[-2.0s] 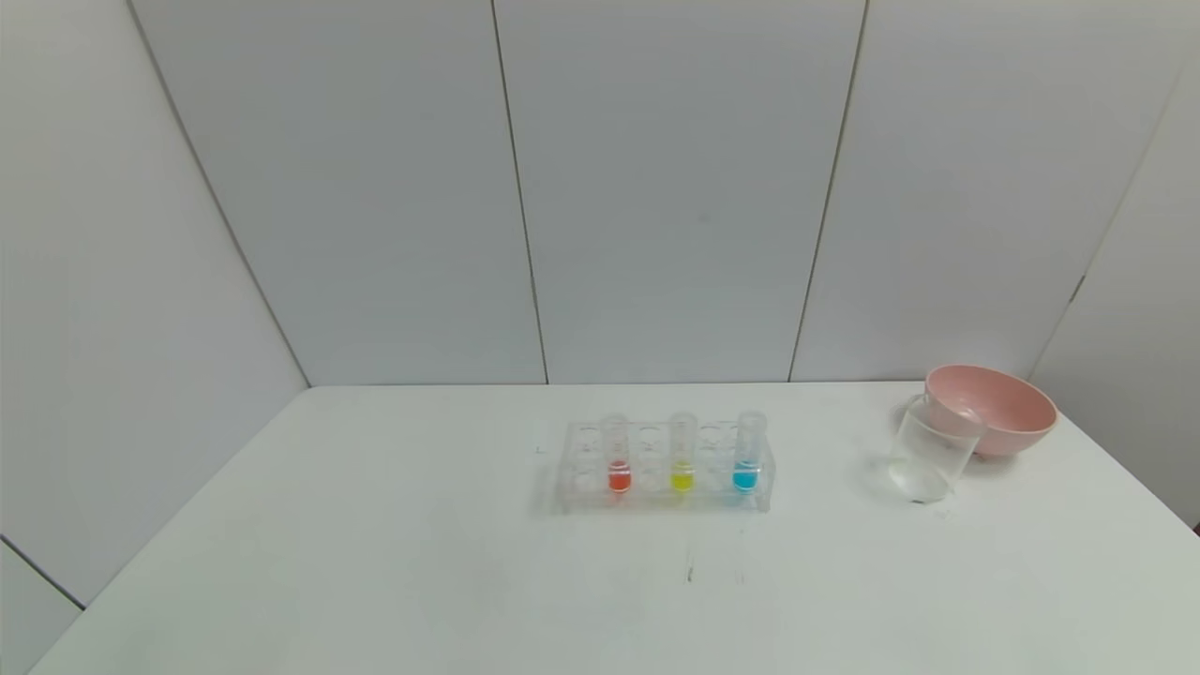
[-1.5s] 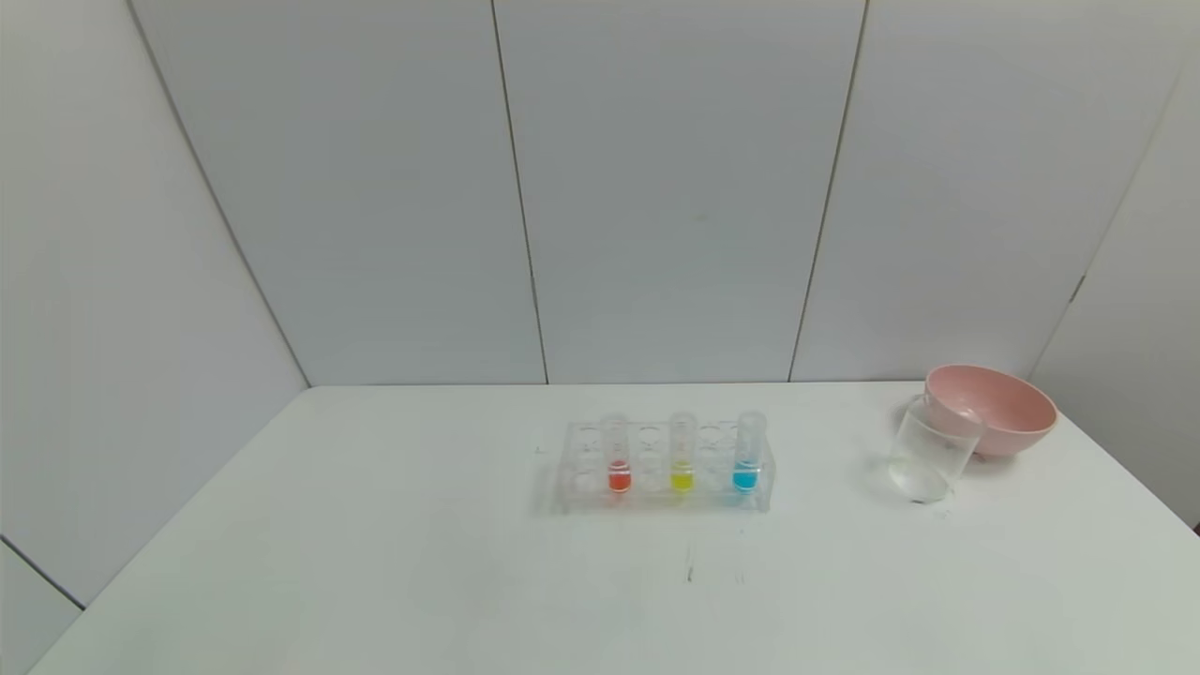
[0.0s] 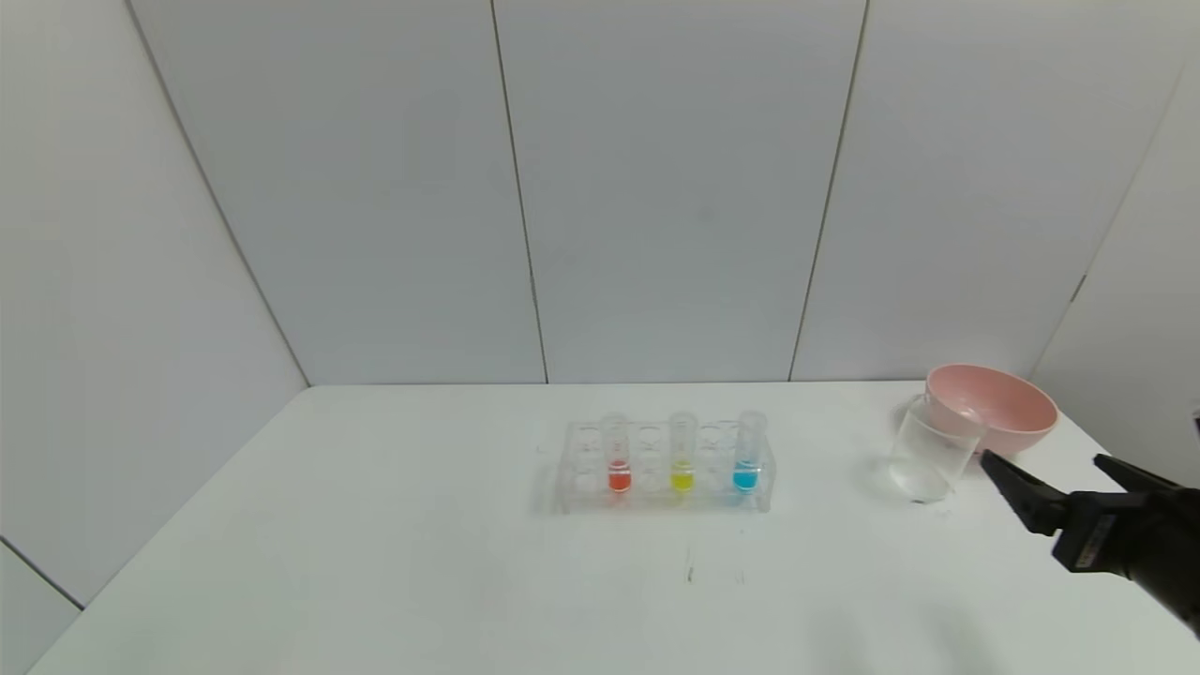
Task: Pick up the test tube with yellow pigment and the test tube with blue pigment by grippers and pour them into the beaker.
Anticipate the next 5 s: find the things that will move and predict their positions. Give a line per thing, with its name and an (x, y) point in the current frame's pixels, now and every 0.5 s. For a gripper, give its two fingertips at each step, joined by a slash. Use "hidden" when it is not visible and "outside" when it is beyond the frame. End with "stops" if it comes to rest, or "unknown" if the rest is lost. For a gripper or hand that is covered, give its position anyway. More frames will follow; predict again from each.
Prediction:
robot's right gripper: (992, 455)/(1100, 458) (792, 458)/(894, 453) (651, 480)/(755, 469) (628, 498)/(727, 483) (634, 470)/(726, 462) (640, 445)/(726, 442) (647, 434)/(730, 434) (647, 432)/(729, 431) (666, 431)/(716, 431) (680, 432)/(703, 432) (678, 422)/(702, 421)

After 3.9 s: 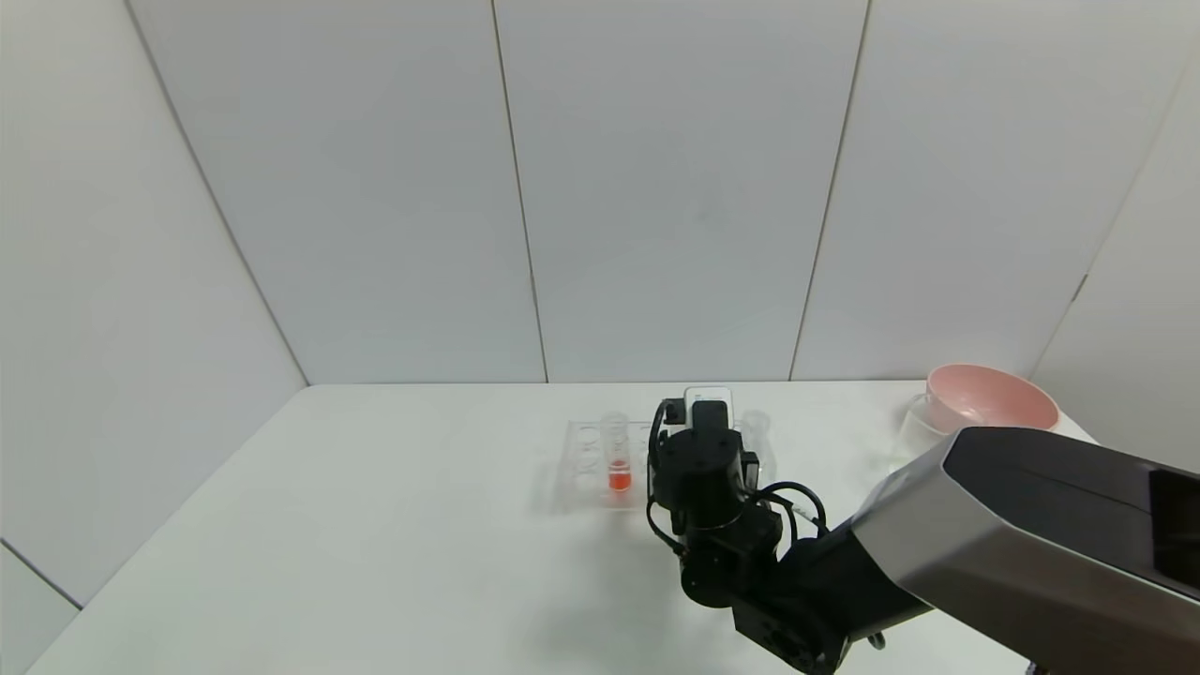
test tube with yellow pigment: hidden hidden hidden hidden hidden hidden hidden hidden (1053, 406) (1092, 370) (1076, 381)
robot's right gripper: (663, 431)/(719, 431) (680, 432)/(702, 432) (679, 427)/(702, 427) (672, 381)/(698, 380) (670, 374)/(697, 372) (687, 377)/(714, 372) (788, 391)/(810, 380) (928, 421)/(944, 408) (1048, 396)/(1062, 380) (1070, 363)/(1081, 347) (1049, 380)/(1058, 362)

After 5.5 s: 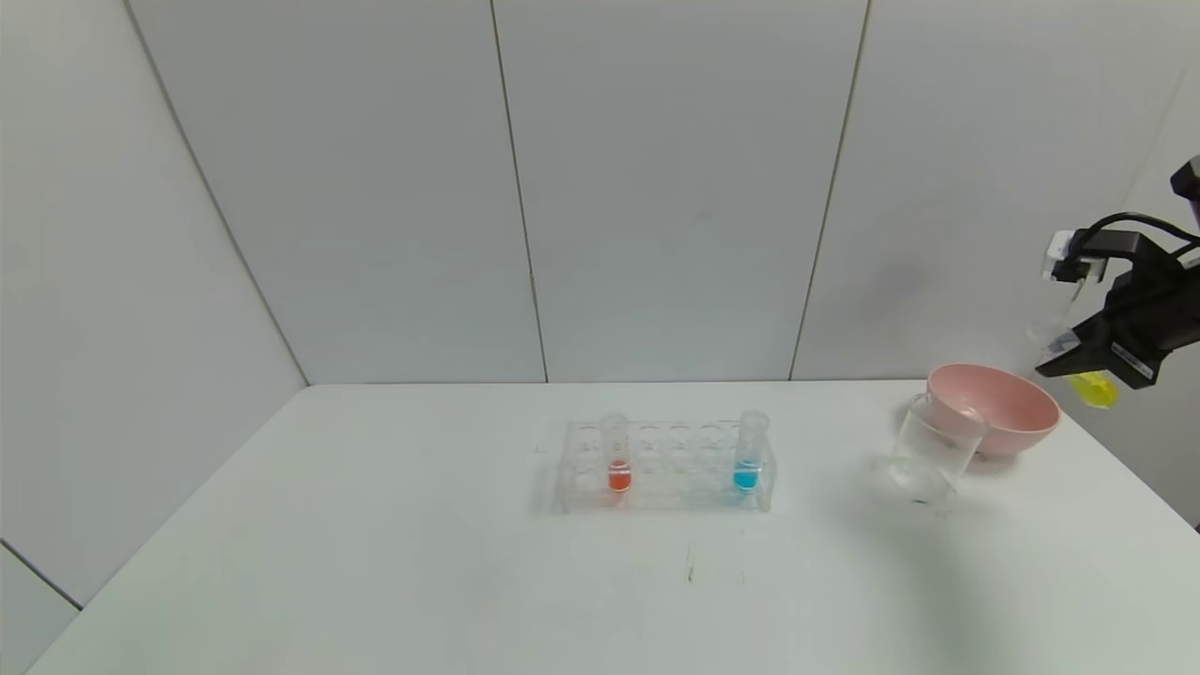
test tube with yellow pigment: (1073, 366) (1070, 380) (1064, 397) (1054, 406) (1059, 412) (1065, 407) (1065, 405) (1061, 402) (1038, 397) (980, 368) (959, 315)
robot's right gripper: (1043, 365)/(1050, 348) (1036, 382)/(1043, 364) (1030, 405)/(1034, 386) (1024, 415)/(1027, 395) (1029, 422)/(1032, 401) (1037, 421)/(1038, 399) (1038, 421)/(1038, 398) (1039, 416)/(1036, 393) (1031, 415)/(1027, 392) (950, 368)/(958, 349) (914, 296)/(930, 289)

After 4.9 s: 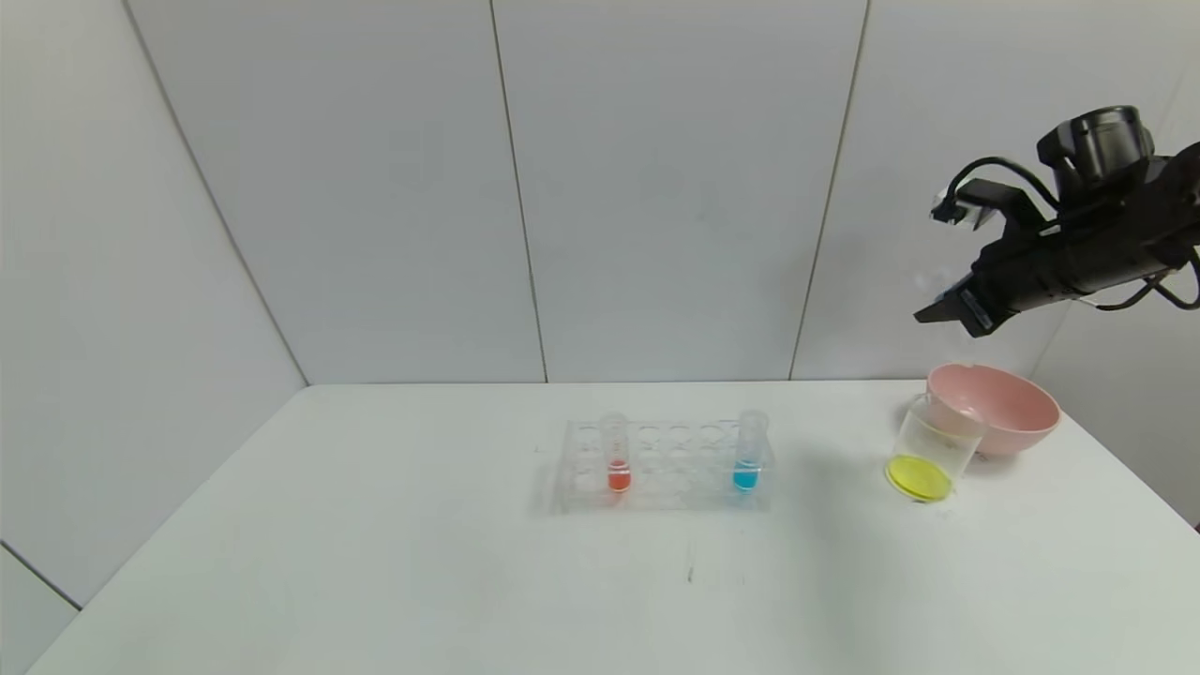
test tube with yellow pigment: (951, 315) (981, 315) (1011, 315) (1023, 328) (1026, 334) (994, 348) (971, 387) (968, 406) (968, 407) hidden (968, 407)
robot's right gripper: (919, 312)/(934, 300) (935, 256)/(954, 254) (1006, 272)/(1029, 271) (1010, 309)/(1033, 308) (1015, 315)/(1037, 315) (983, 329)/(1003, 329) (958, 338)/(986, 338) (937, 331)/(990, 330) (903, 318)/(966, 317) (876, 323)/(959, 324) (890, 385)/(989, 388)

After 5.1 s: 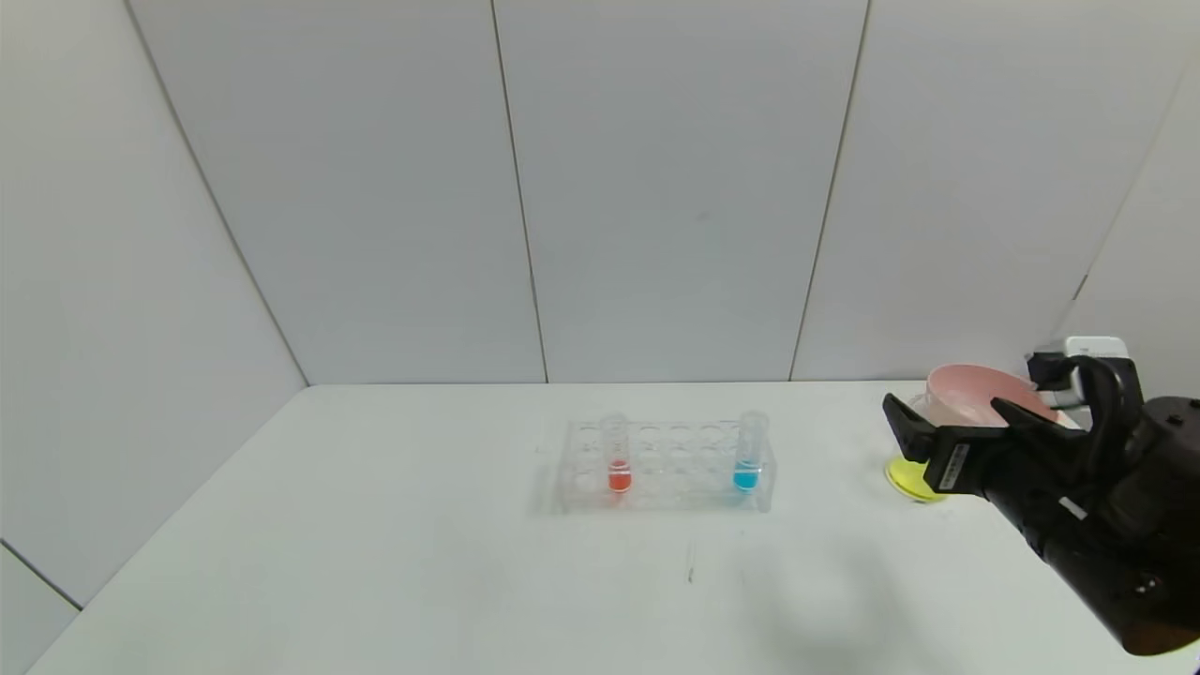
test tube with blue pigment: (748, 458) (748, 458) (748, 458) (748, 458) (748, 458) (748, 458) (748, 458) (748, 461) (750, 457) (766, 423) (777, 408)
robot's right gripper: (896, 395)/(998, 398) (851, 455)/(958, 455) (751, 472)/(852, 468) (714, 478)/(808, 474) (713, 433)/(803, 431) (714, 425)/(798, 421) (722, 416)/(796, 414) (745, 423)/(768, 422) (748, 421)/(771, 420) (761, 384)/(785, 383) (769, 360)/(795, 359)

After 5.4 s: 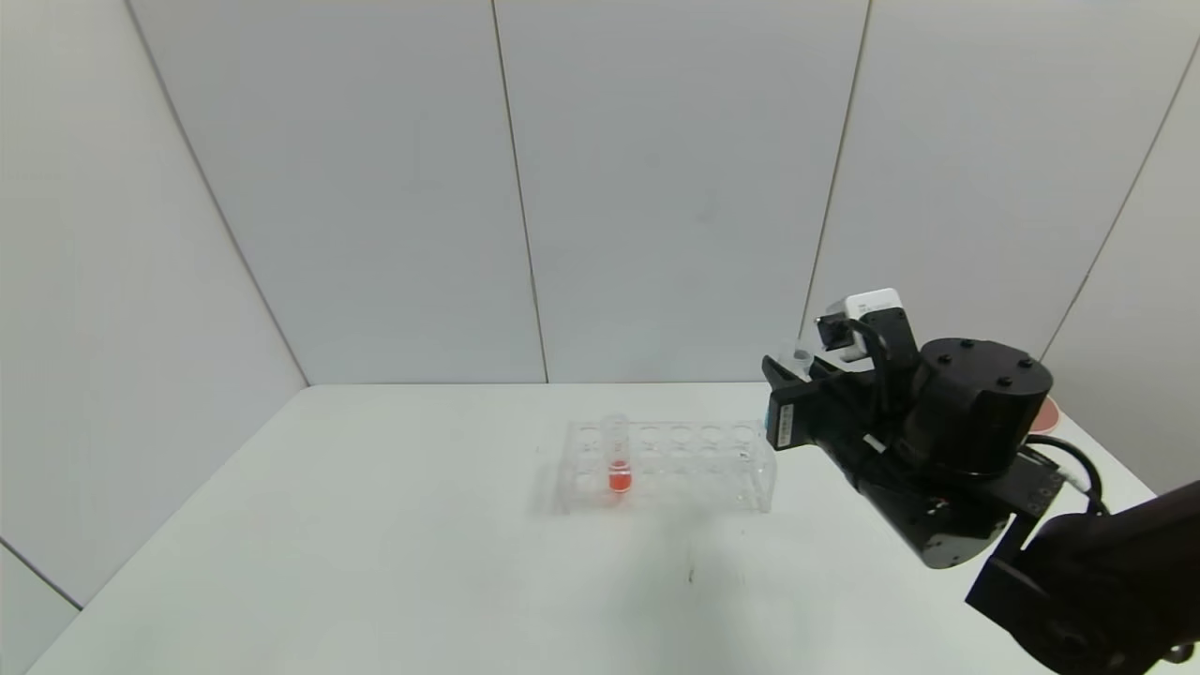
test tube with blue pigment: (786, 396) (894, 401) (1002, 407) (1067, 379) (1075, 364) (1067, 366) (1058, 373) (1052, 383) (1049, 396) (1050, 405) (1052, 409)
robot's right gripper: (773, 357)/(797, 353) (855, 391)/(872, 382) (996, 387)/(1009, 372) (1050, 355)/(1060, 340) (1045, 341)/(1054, 328) (1043, 349)/(1052, 335) (1019, 362)/(1026, 346) (1005, 381)/(1012, 364) (998, 394)/(1004, 375) (1012, 411)/(1015, 391) (1008, 414)/(1011, 394)

